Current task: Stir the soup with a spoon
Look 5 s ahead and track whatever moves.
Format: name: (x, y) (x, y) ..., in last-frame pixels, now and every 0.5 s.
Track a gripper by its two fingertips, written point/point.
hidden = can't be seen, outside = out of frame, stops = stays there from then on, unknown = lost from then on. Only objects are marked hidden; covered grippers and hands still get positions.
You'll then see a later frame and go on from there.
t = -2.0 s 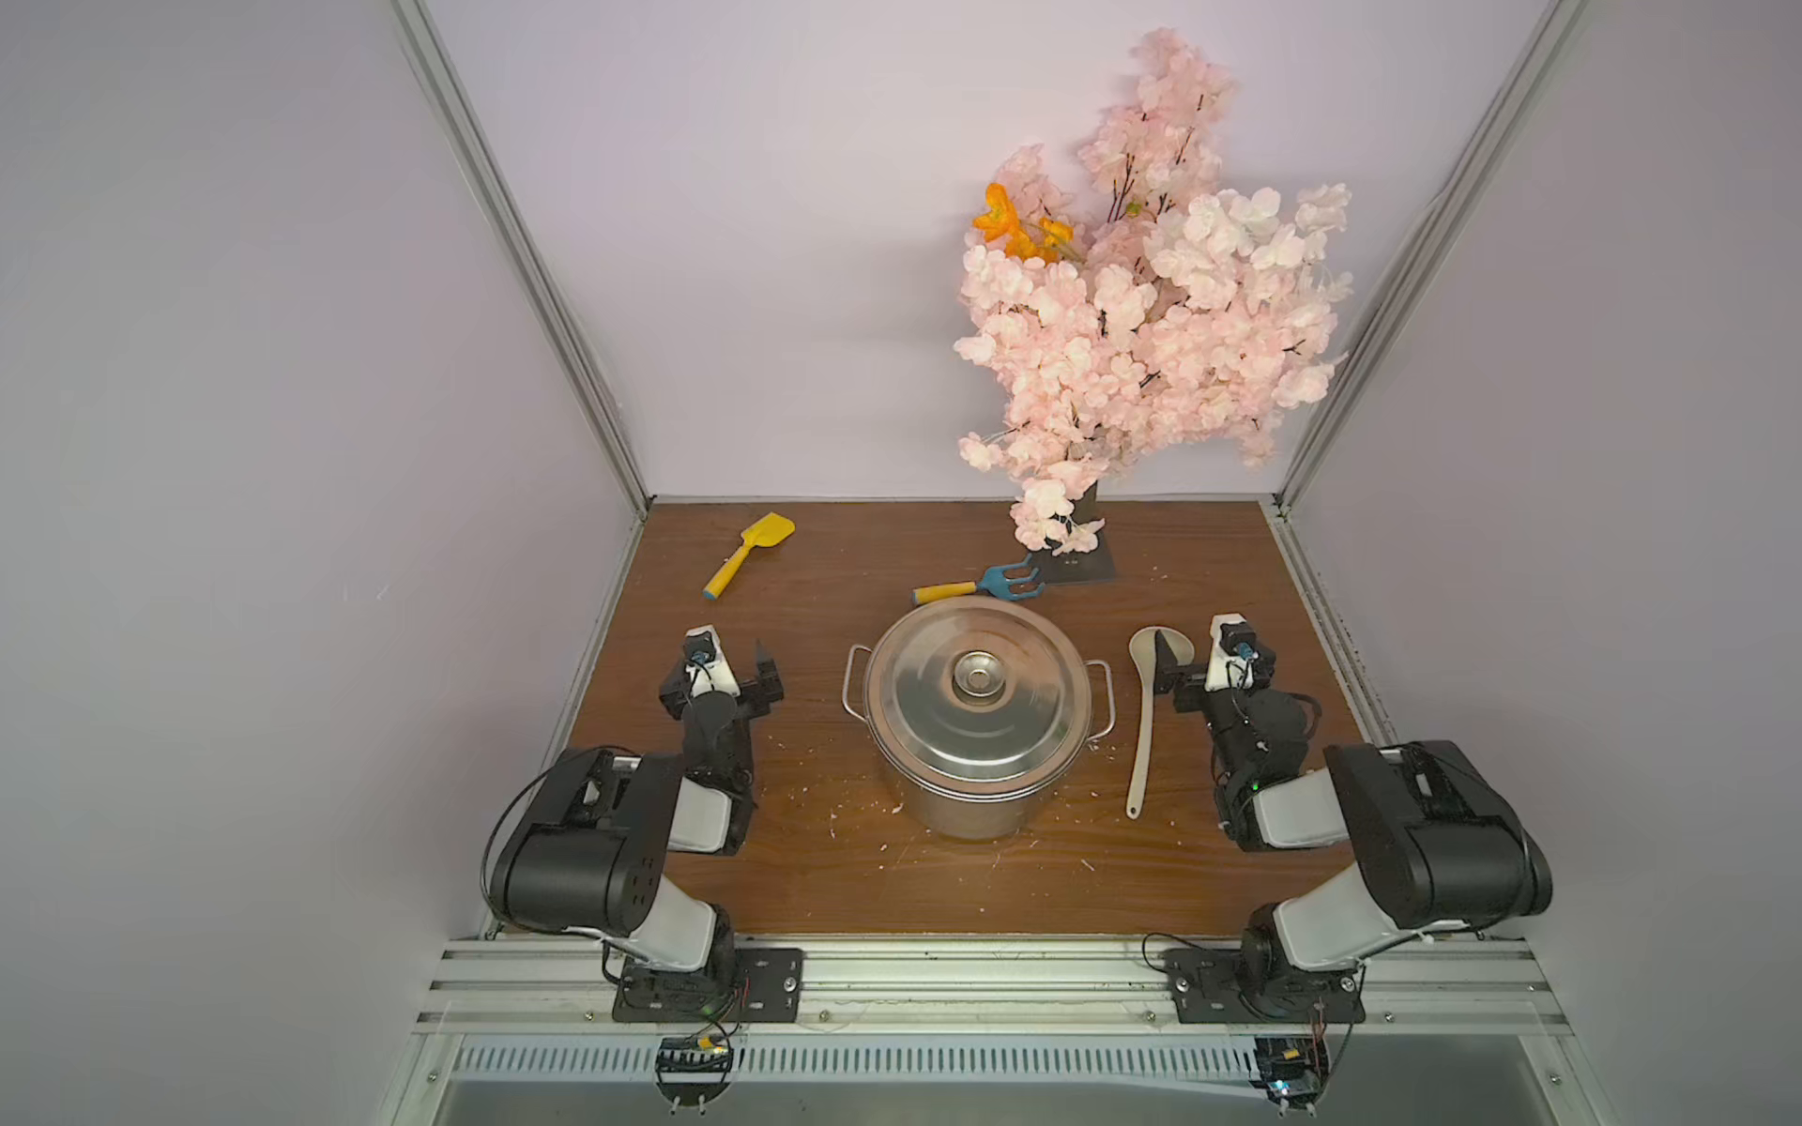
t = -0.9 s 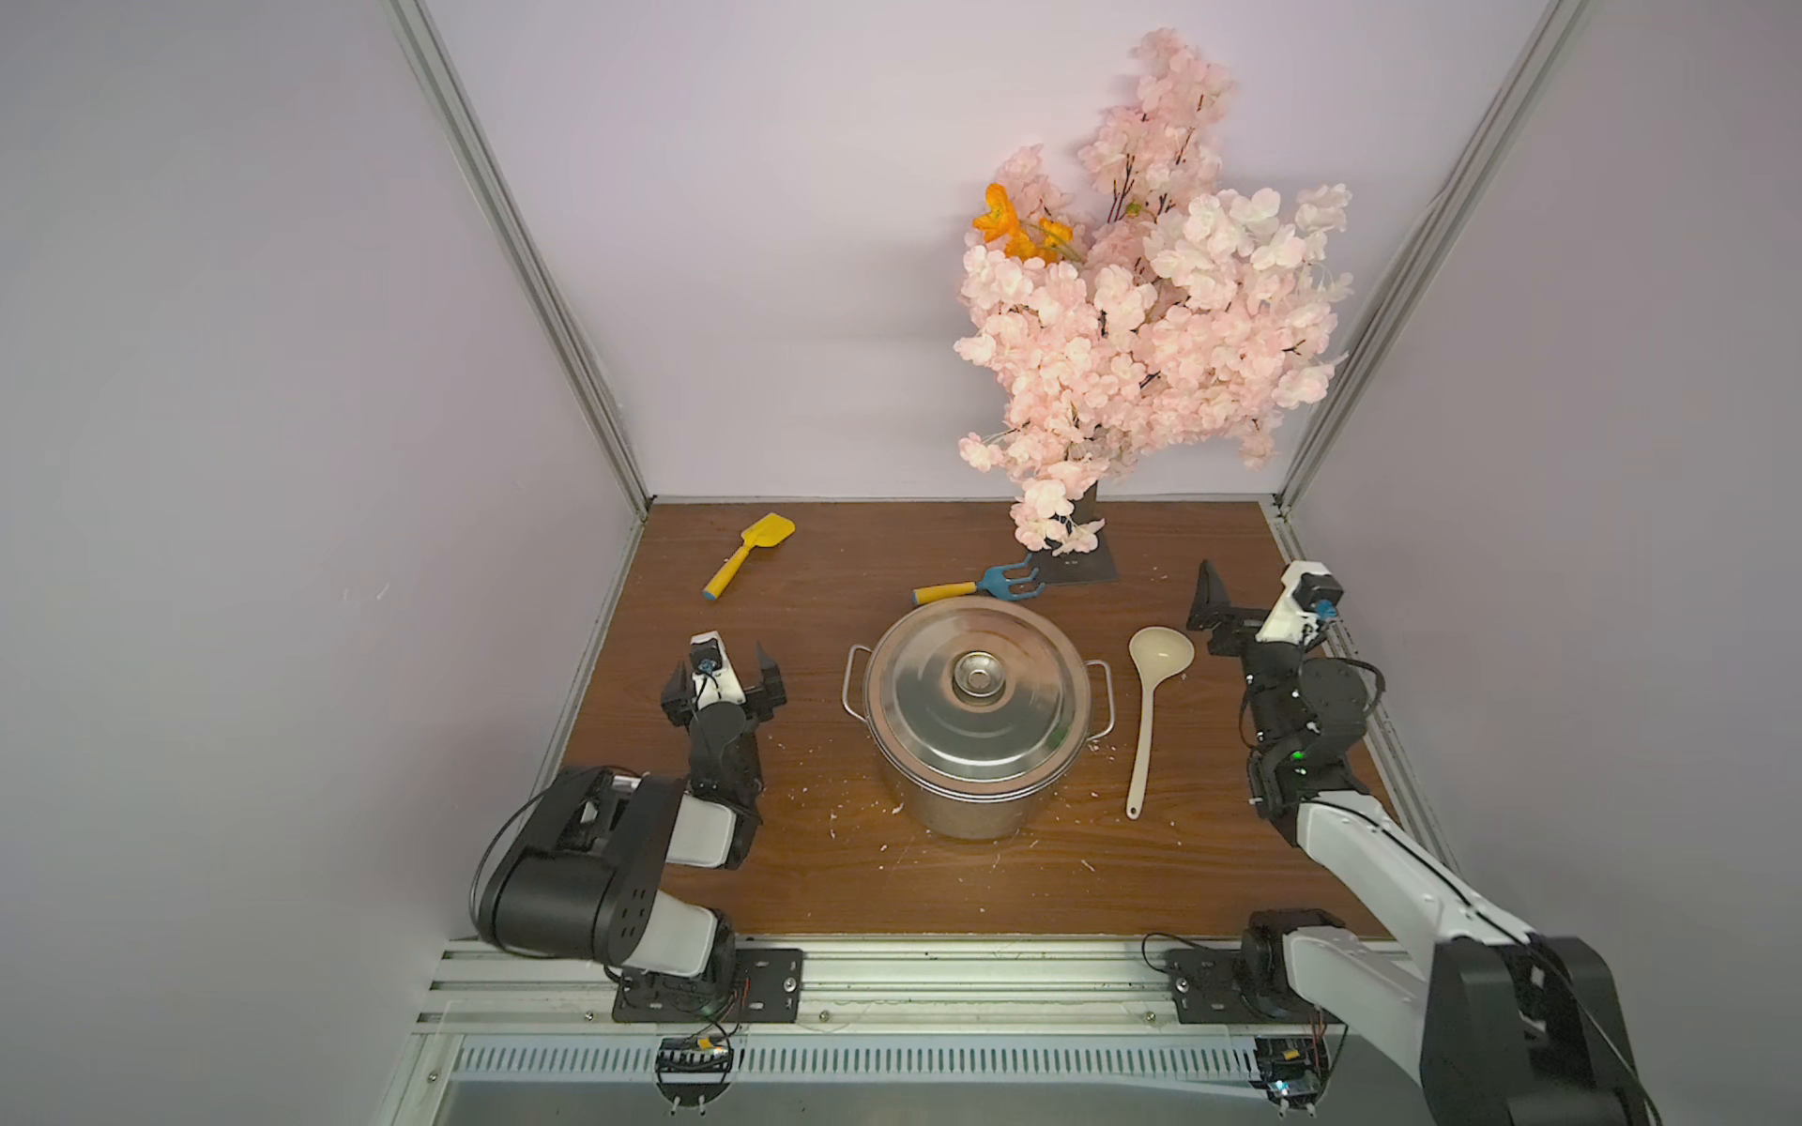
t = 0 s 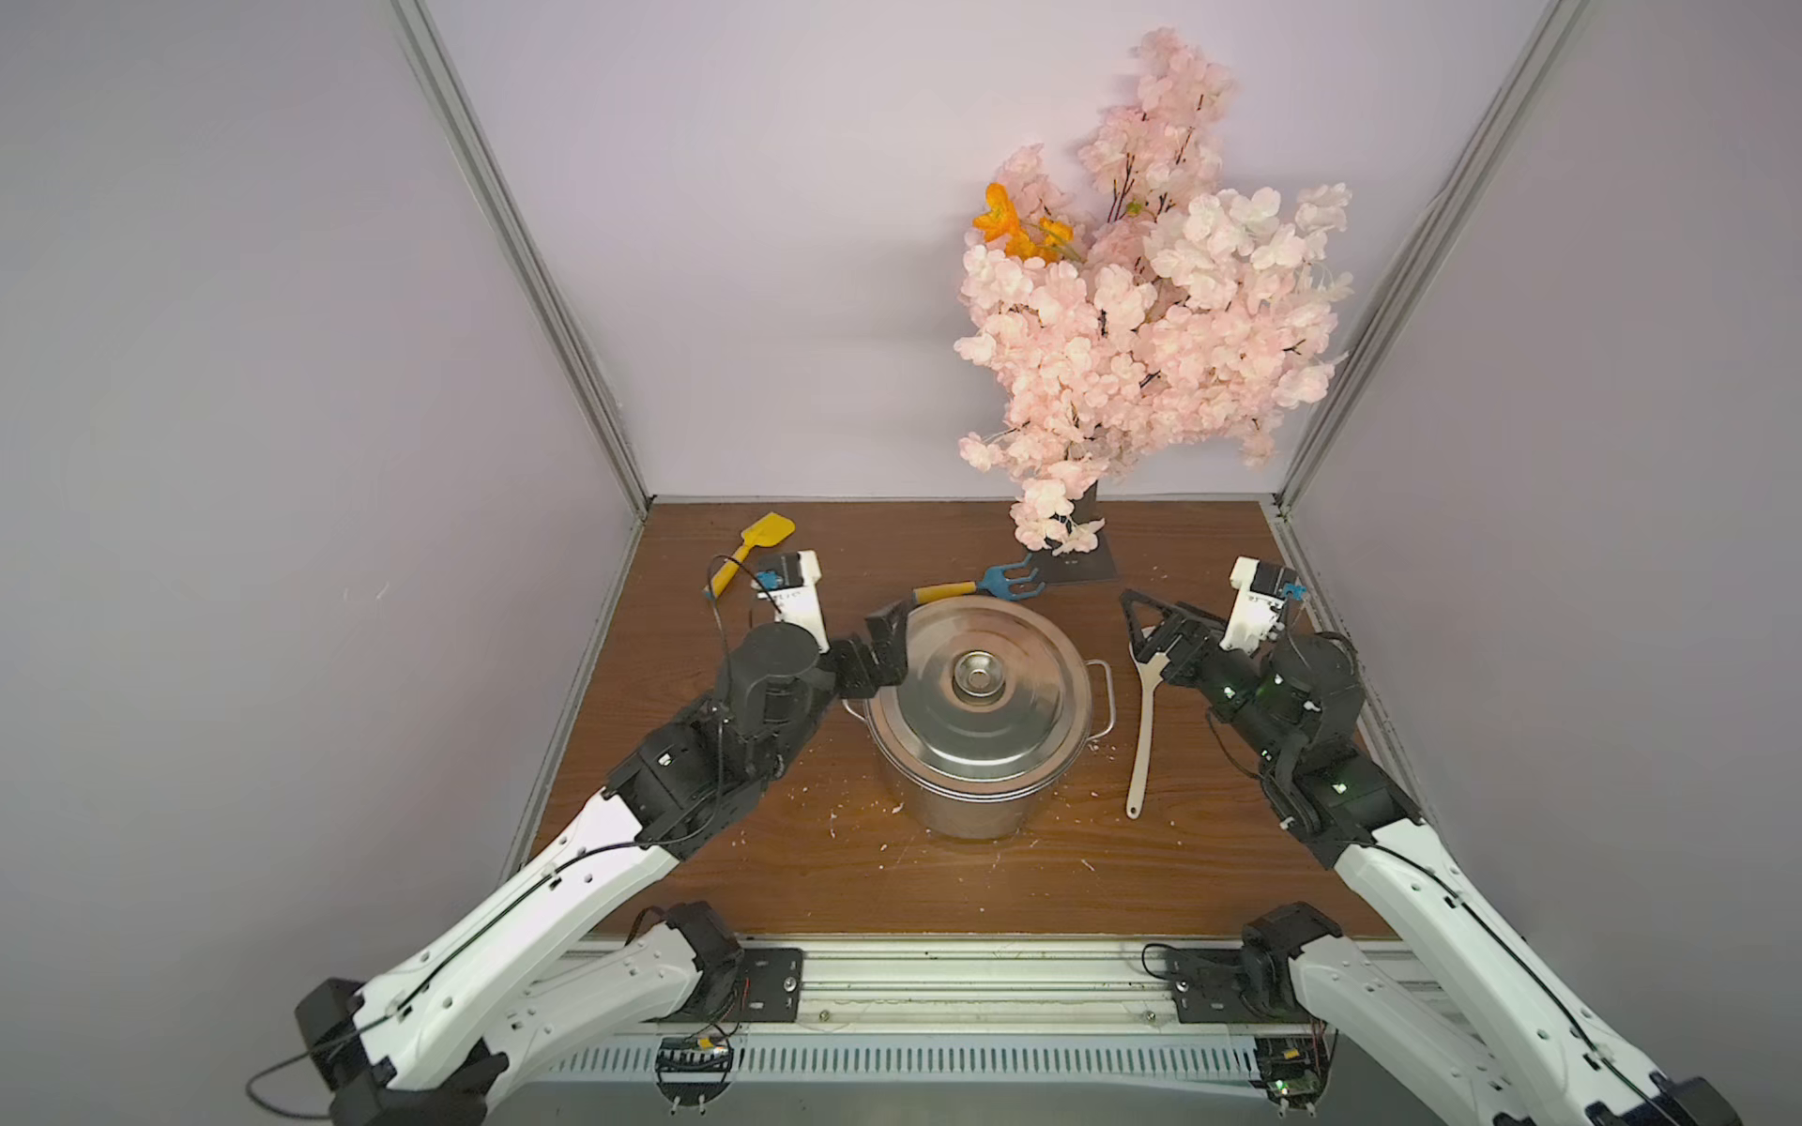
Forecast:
steel pot lid: (977, 692) (977, 692) (977, 692) (977, 692) (977, 692) (977, 692) (925, 650) (748, 656) (704, 698) (704, 708) (707, 717)
left gripper: (867, 622)/(915, 597) (912, 647)/(1025, 670) (924, 664)/(1022, 692) (924, 673)/(1019, 687) (943, 675)/(1003, 682) (954, 676)/(994, 678) (902, 633)/(942, 634) (721, 637)/(761, 639) (682, 678)/(718, 684) (683, 688)/(725, 693) (676, 682)/(758, 682)
right gripper: (1123, 594)/(1180, 605) (1126, 602)/(1143, 662) (1123, 619)/(1137, 676) (1123, 622)/(1137, 678) (1127, 620)/(1137, 678) (1129, 619)/(1140, 678) (1134, 619)/(1143, 678) (1139, 631)/(1145, 688) (1141, 657)/(1142, 705) (1143, 685)/(1137, 727) (1140, 705)/(1132, 742)

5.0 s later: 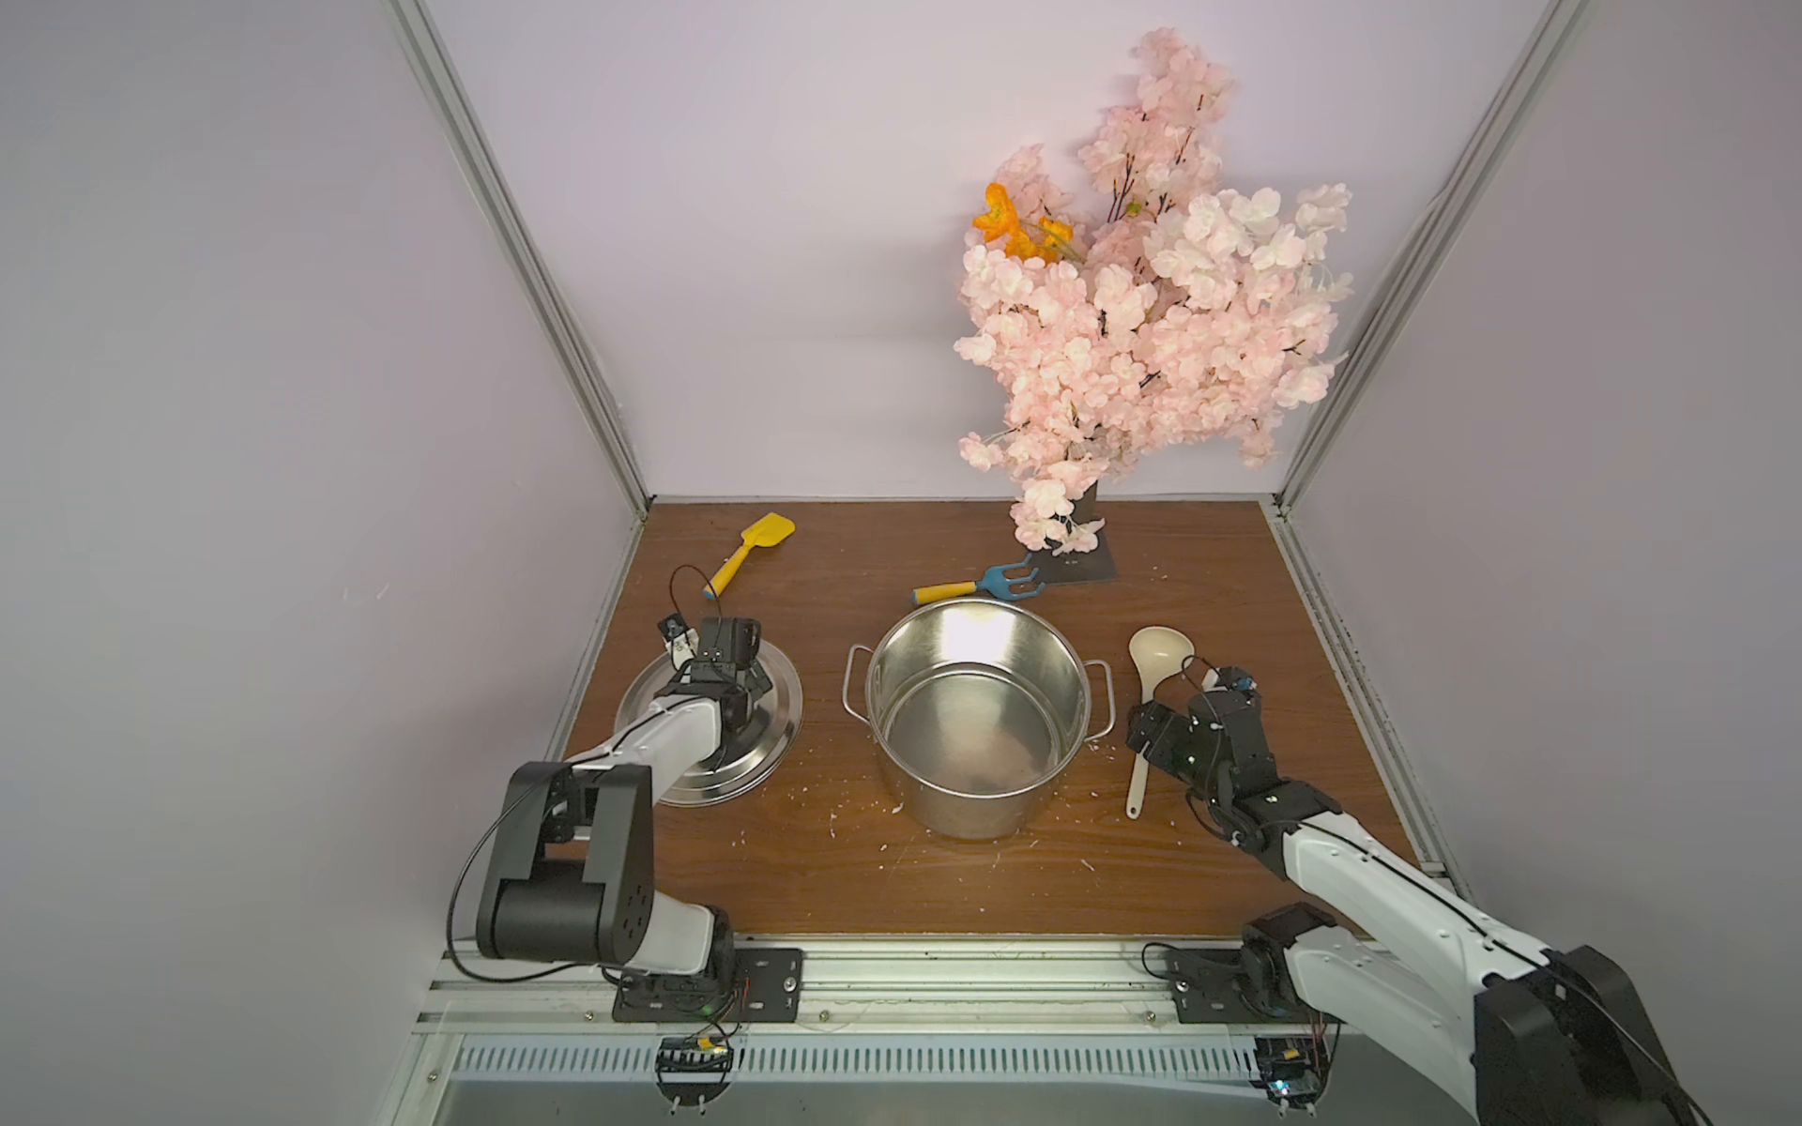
cream ladle: (1152, 704) (1152, 704) (1151, 702) (1148, 698) (1159, 678) (1151, 619) (1124, 582) (1013, 580) (970, 599) (936, 593) (921, 593)
left gripper: (676, 681)/(760, 681) (705, 641)/(765, 640) (738, 622)/(775, 625) (762, 611)/(800, 616) (818, 601)/(860, 609) (943, 629)/(988, 645) (1011, 619)/(1056, 636) (1000, 594)/(1042, 589) (967, 594)/(993, 590) (936, 587)/(954, 584) (920, 587)/(937, 585)
right gripper: (1140, 707)/(1132, 743) (1137, 722)/(1130, 754) (1139, 725)/(1133, 753) (1143, 722)/(1138, 746) (1157, 703)/(1151, 728) (1143, 657)/(1147, 672) (1113, 628)/(1119, 640) (1021, 630)/(1025, 644) (979, 645)/(989, 664) (986, 674)/(1005, 699) (981, 678)/(1000, 703)

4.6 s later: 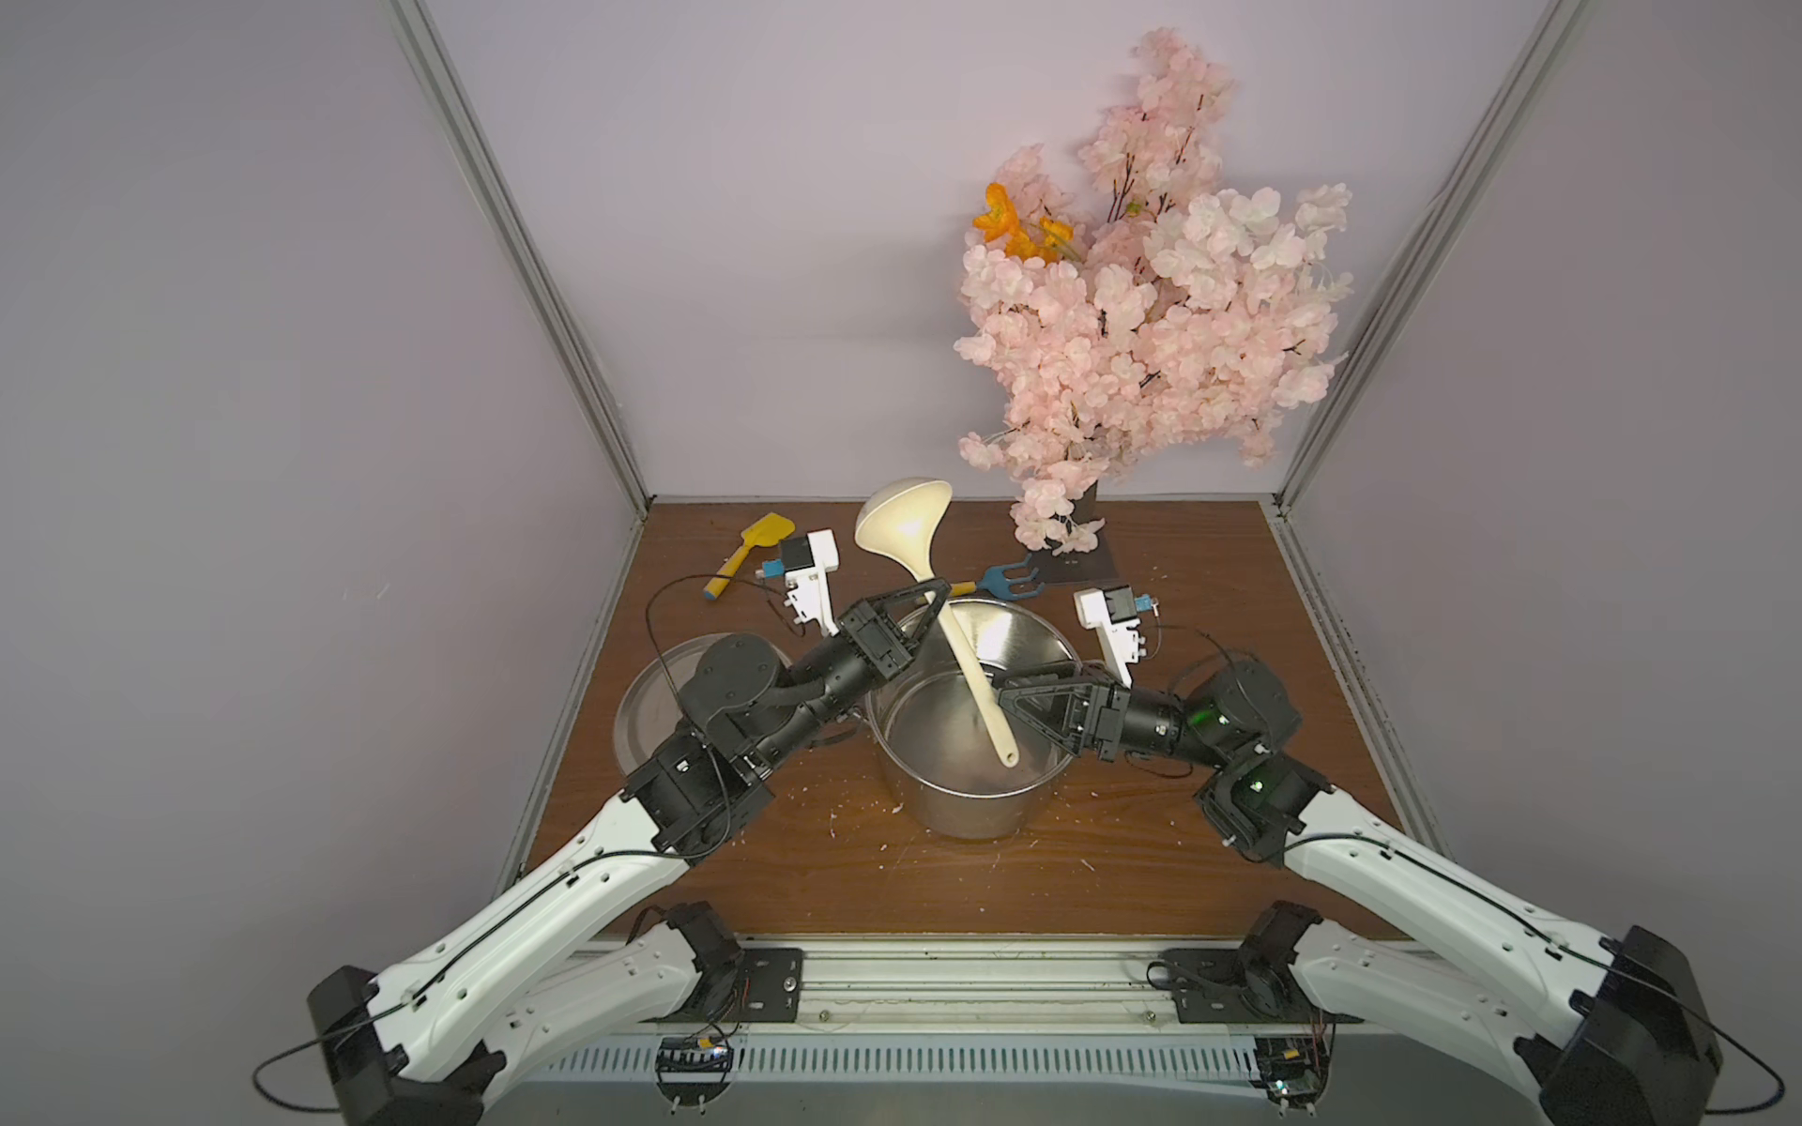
cream ladle: (932, 591) (919, 593) (906, 595) (896, 598) (912, 604) (980, 610) (1025, 671) (1026, 699) (1031, 715) (1036, 732) (976, 734)
left gripper: (932, 586)/(949, 583) (918, 588)/(935, 586) (904, 590)/(921, 589) (889, 592)/(907, 593) (872, 597)/(895, 602) (854, 619)/(887, 625) (846, 654)/(863, 684) (851, 670)/(859, 692) stops
right gripper: (988, 678)/(1008, 704) (980, 677)/(999, 703) (972, 676)/(990, 702) (966, 676)/(982, 700) (979, 672)/(990, 688) (1041, 657)/(1049, 671) (1078, 694)/(1083, 708) (1065, 702)/(1070, 716) (1066, 720)/(1072, 734) (1067, 737)/(1073, 751) (1008, 734)/(1014, 748)

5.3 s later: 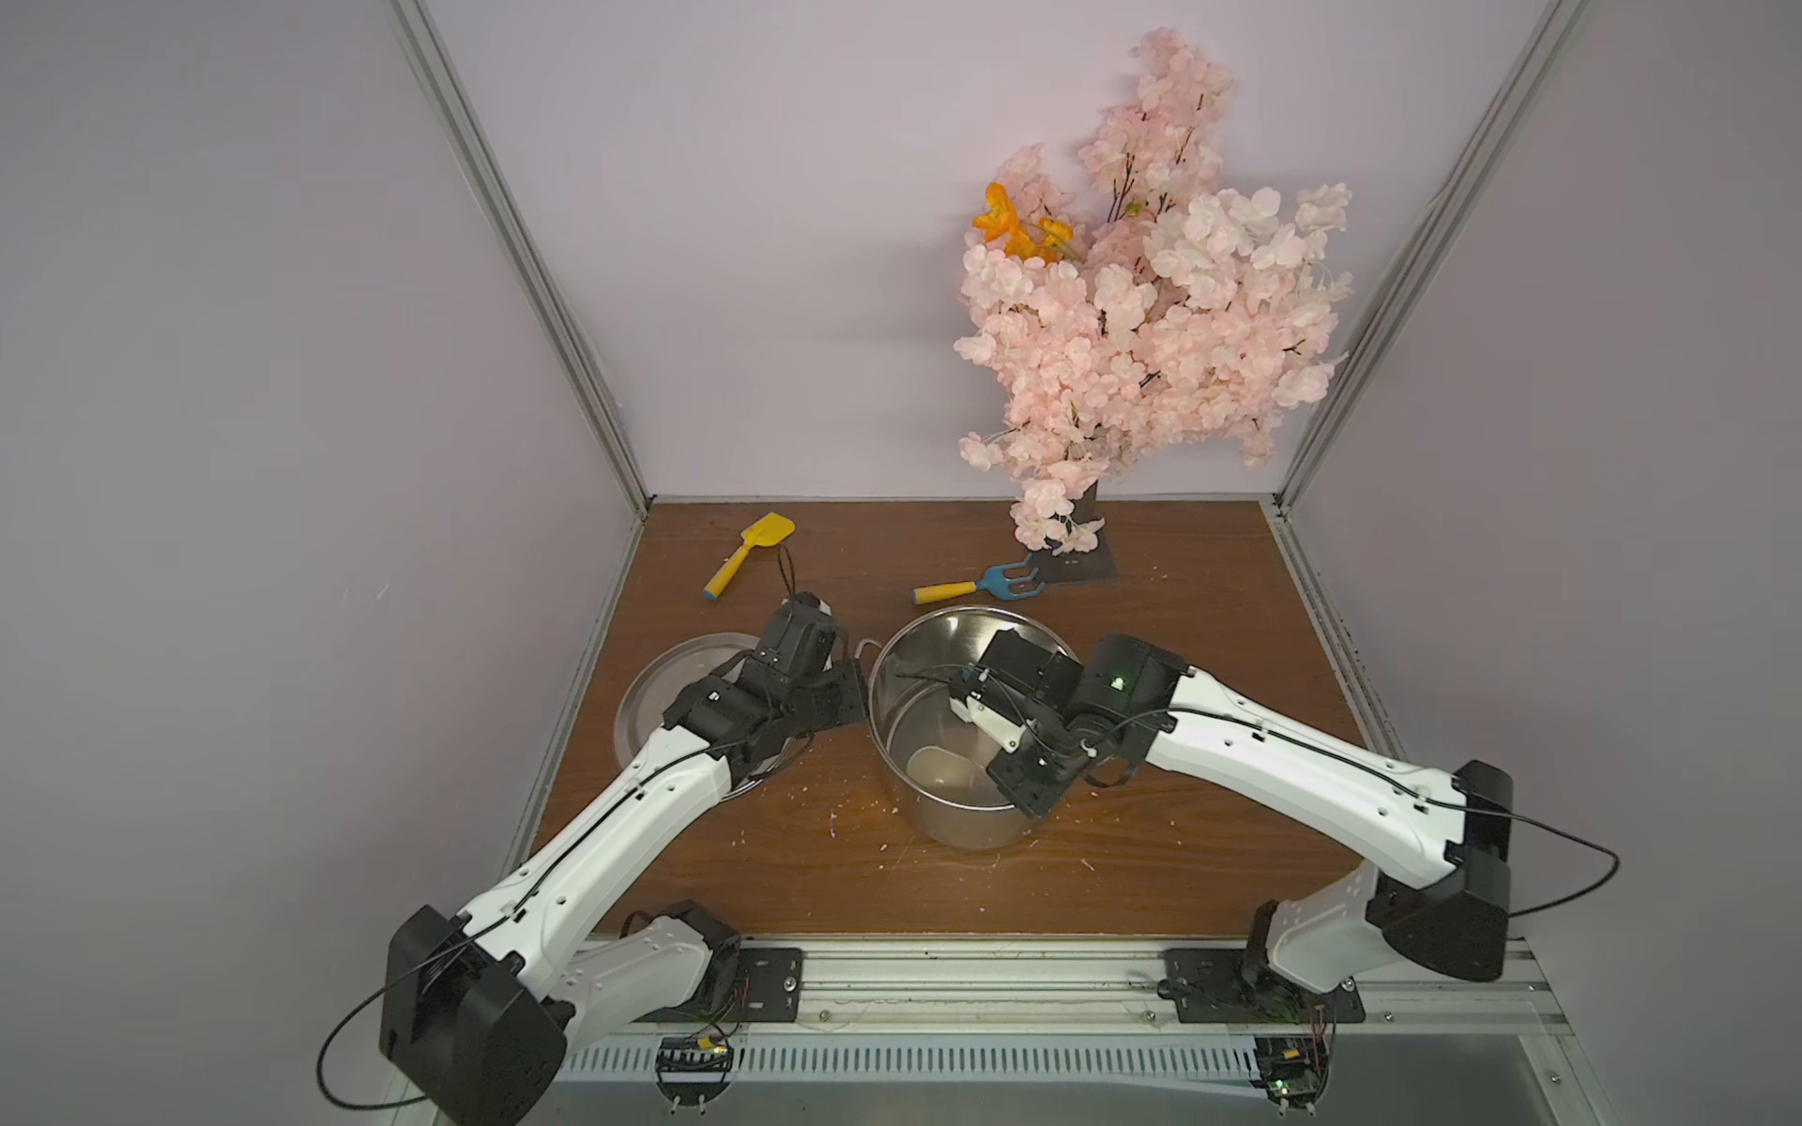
cream ladle: (971, 780) (1031, 704) (1026, 730) (1036, 732) (976, 703) (1012, 744) (976, 702) (977, 750) (977, 725) (984, 718) (998, 725)
right gripper: (1008, 780)/(1014, 794) (1050, 707)/(1056, 721) (1053, 732)/(1059, 746) (1064, 735)/(1070, 749) (999, 698)/(1005, 712) (1039, 740)/(1045, 754) (998, 692)/(1003, 707) (1008, 739)/(1014, 753) (1006, 714)/(1011, 728) (1013, 708)/(1019, 722) (1027, 716)/(1032, 730)

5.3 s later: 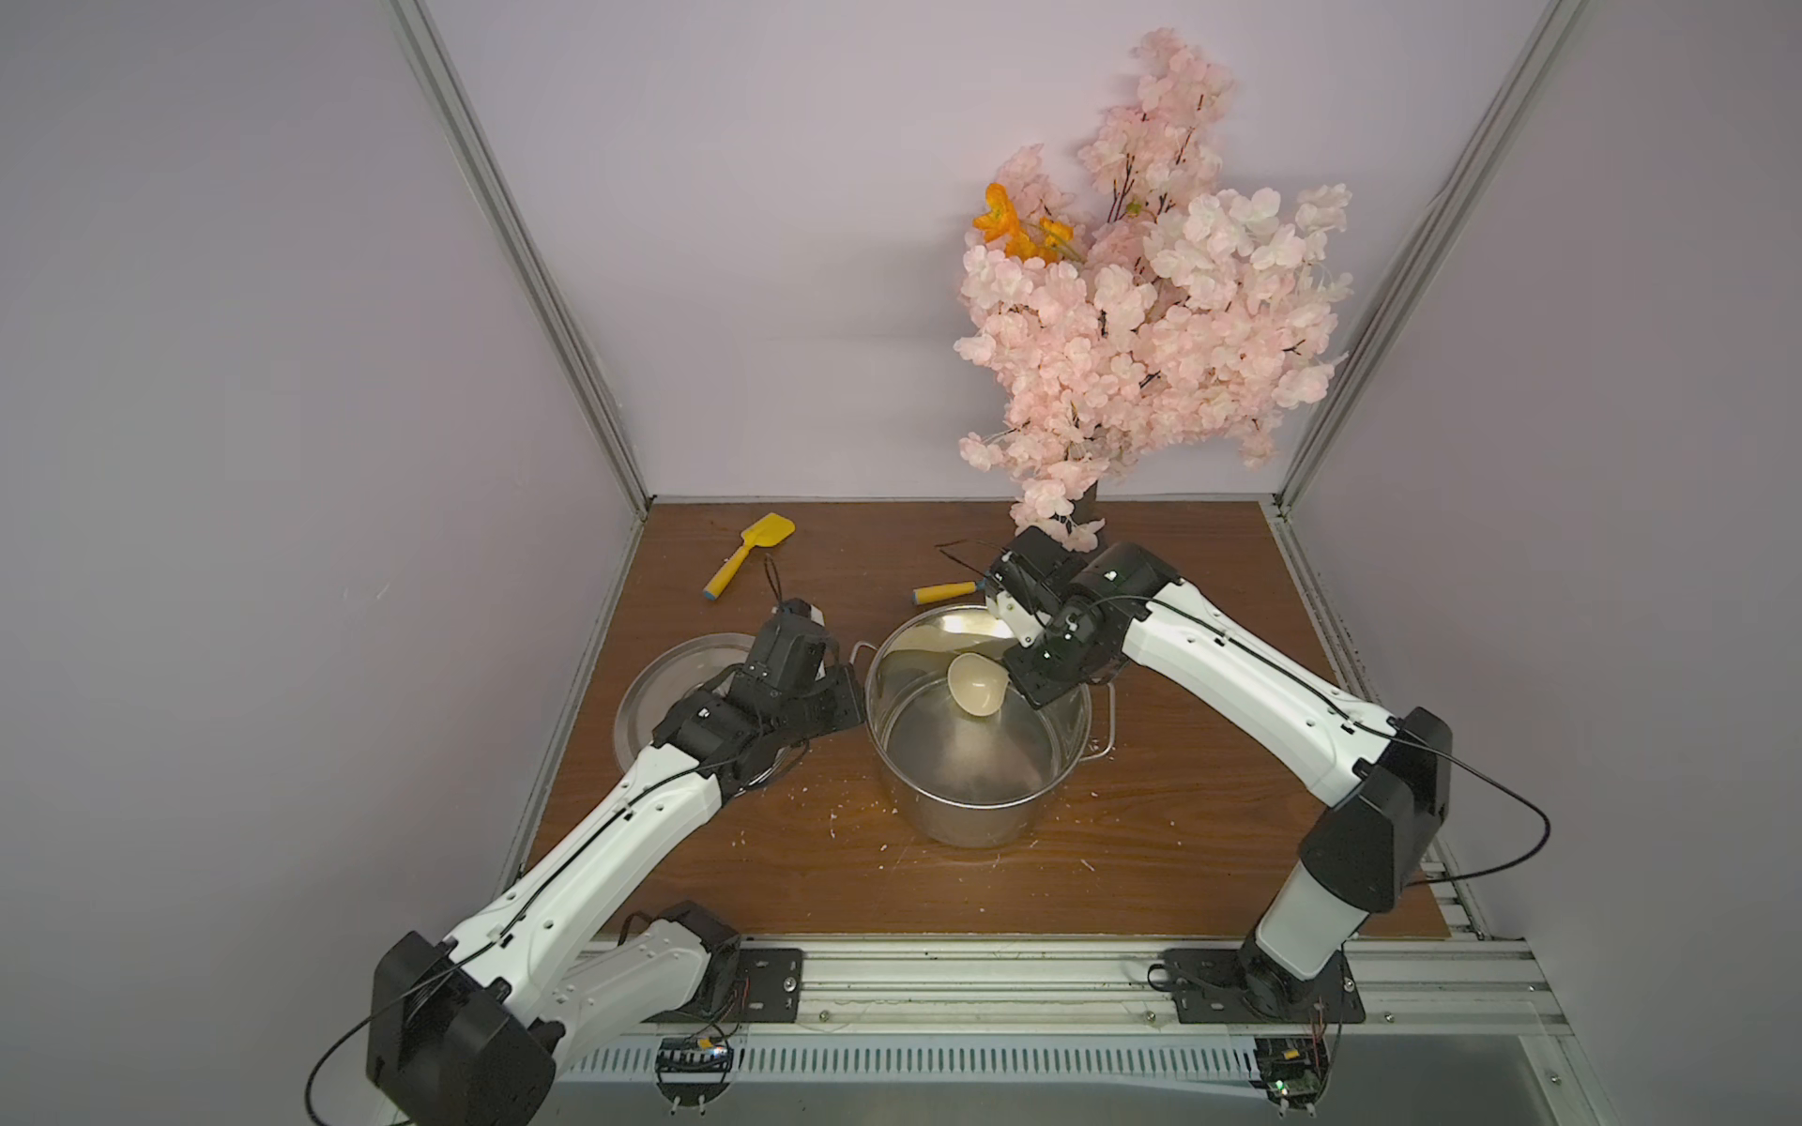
cream ladle: (997, 684) (998, 683) (999, 681) (950, 738) (1013, 717) (1024, 722) (1015, 742) (997, 712) (969, 726) (992, 738) (932, 726)
right gripper: (1017, 676)/(1022, 690) (1018, 677)/(1023, 691) (1019, 678)/(1025, 692) (973, 731)/(979, 745) (1031, 715)/(1037, 730) (1044, 721)/(1050, 735) (1040, 740)/(1045, 754) (1018, 708)/(1024, 722) (995, 721)/(1000, 735) (1017, 737)/(1022, 751) (955, 721)/(960, 735)

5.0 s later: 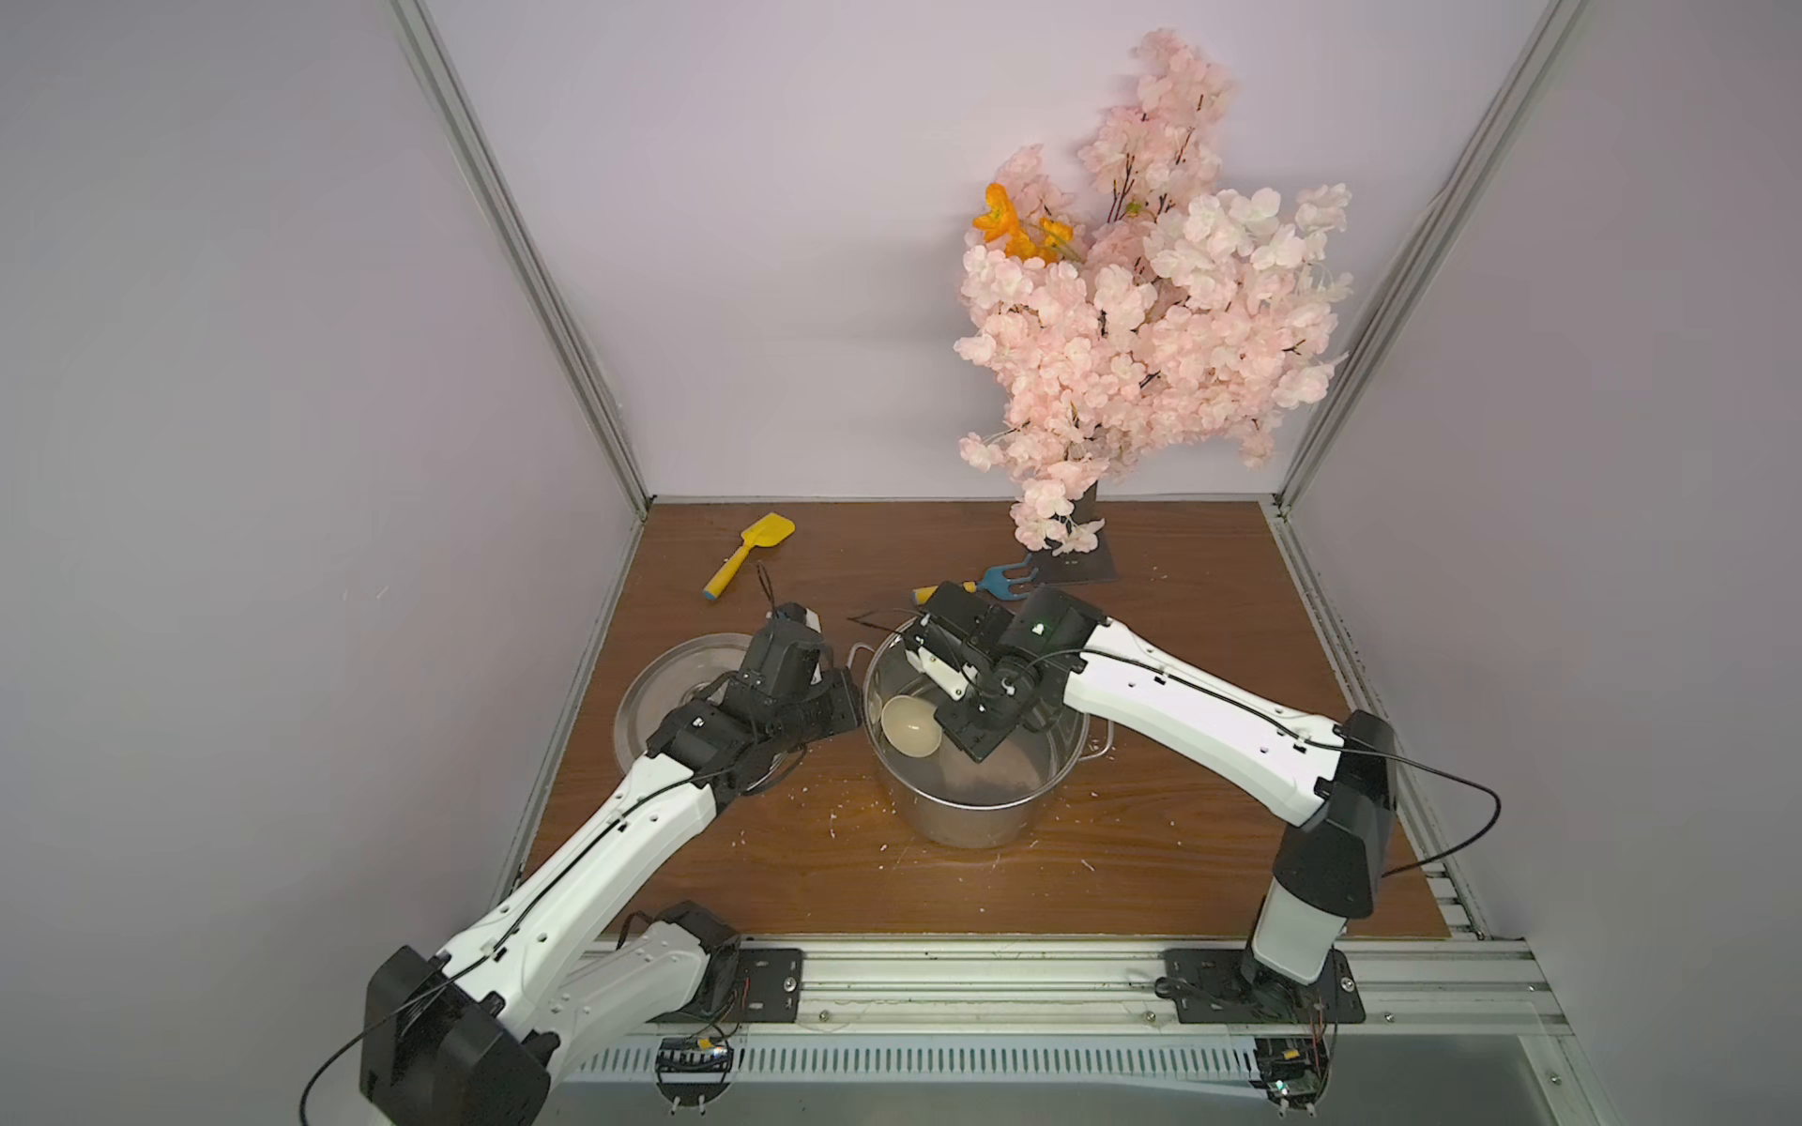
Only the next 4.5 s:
cream ladle: (932, 726) (1022, 723) (946, 701) (998, 735) (1014, 656) (1066, 669) (1118, 682) (1150, 695) stops
left gripper: (850, 678)/(853, 692) (850, 678)/(853, 692) (850, 678)/(853, 692) (851, 678)/(855, 692) (859, 670)/(881, 692) (819, 670)/(853, 682) (779, 670)/(825, 671) (736, 679)/(798, 671) (676, 711)/(753, 684) (653, 707)/(737, 672)
right gripper: (955, 721)/(960, 735) (1042, 723)/(1048, 738) (969, 692)/(974, 707) (1036, 739)/(1041, 753) (1070, 678)/(1076, 692) (1105, 697)/(1107, 717) (1139, 715)/(1138, 742) (1161, 714)/(1163, 753) (1197, 670)/(1236, 719) (1213, 648)/(1294, 682)

